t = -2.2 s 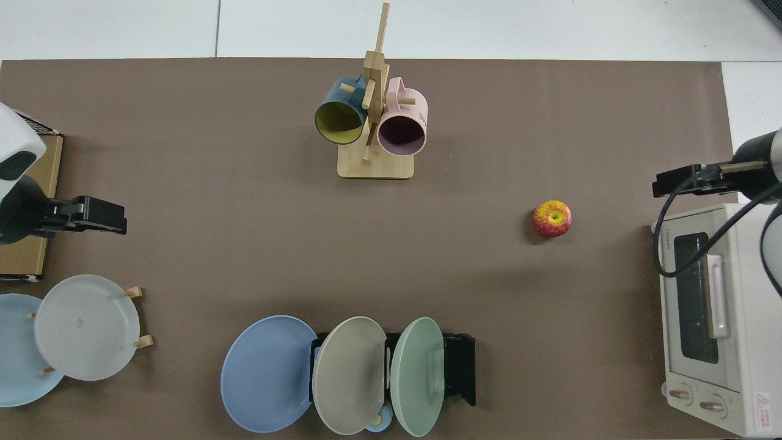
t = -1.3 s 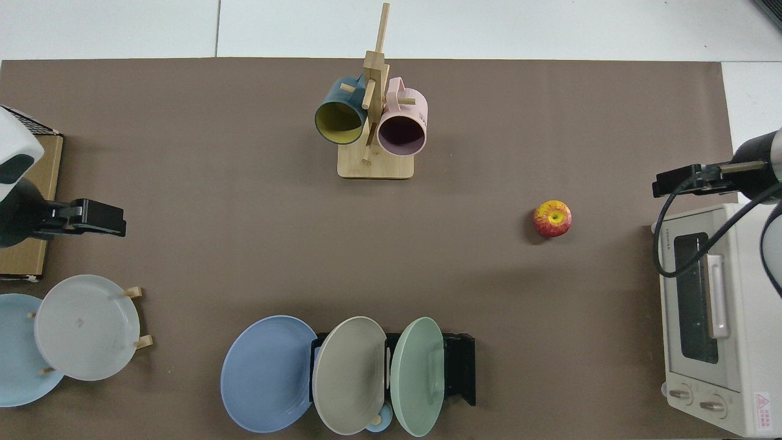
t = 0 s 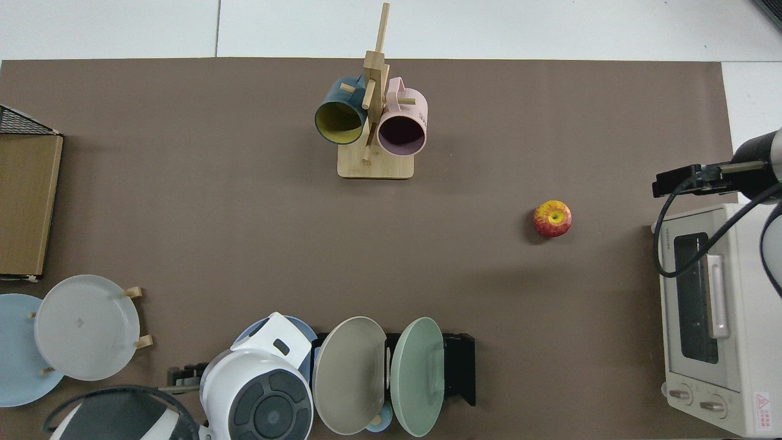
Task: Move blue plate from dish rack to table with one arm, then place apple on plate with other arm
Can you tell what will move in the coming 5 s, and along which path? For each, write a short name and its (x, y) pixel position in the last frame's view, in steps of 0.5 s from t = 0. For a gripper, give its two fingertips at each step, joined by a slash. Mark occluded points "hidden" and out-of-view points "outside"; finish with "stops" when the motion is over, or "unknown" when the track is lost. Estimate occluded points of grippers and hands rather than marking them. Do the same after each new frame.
blue plate: (270, 374) (270, 374) (270, 374) (271, 373) (272, 373) (273, 380) (268, 370) (278, 311) (309, 229) (358, 230) (373, 244)
red and yellow apple: (552, 219) (552, 219) (552, 219) (552, 219) (552, 219) (552, 219) (552, 219) (552, 219) (552, 219) (551, 217) (563, 199)
robot's left gripper: (253, 365)/(192, 371) (263, 378)/(209, 385) (256, 377)/(211, 382) (244, 378)/(221, 380) (226, 377)/(224, 377) (230, 384)/(228, 384) (215, 394)/(213, 394) (216, 318)/(213, 319) (261, 253)/(259, 254) (322, 258)/(321, 259) (336, 270)/(335, 271)
robot's right gripper: (723, 188)/(661, 191) (723, 188)/(661, 191) (723, 188)/(661, 191) (726, 188)/(664, 190) (719, 185)/(657, 188) (629, 183)/(576, 188) (594, 195)/(548, 199) (579, 208)/(536, 212) (572, 215)/(531, 219) (559, 214)/(529, 218) (579, 194)/(545, 198)

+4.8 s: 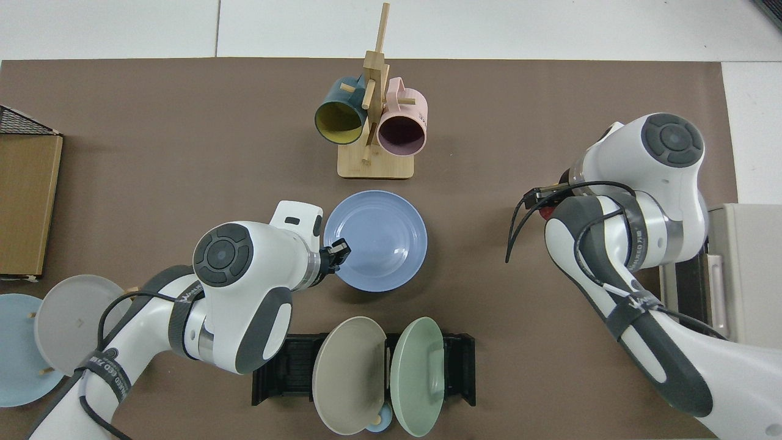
red and yellow apple: (558, 205) (569, 192) (557, 192) (524, 201) (437, 240) hidden hidden hidden (371, 259) stops
robot's left gripper: (337, 267)/(336, 268) (338, 267)/(327, 274) (334, 253)/(294, 275) (253, 250)/(201, 270) (133, 256)/(71, 270) (142, 252)/(78, 263) (147, 252)/(83, 262) (150, 251)/(86, 261) stops
robot's right gripper: (570, 202)/(538, 206) (582, 188)/(548, 193) (569, 188)/(534, 194) (538, 194)/(503, 201) (451, 232)/(415, 236) (410, 243)/(376, 244) (391, 253)/(358, 254) (394, 257)/(351, 256) (422, 222)/(376, 226) (527, 169)/(476, 179) (663, 156)/(608, 167)

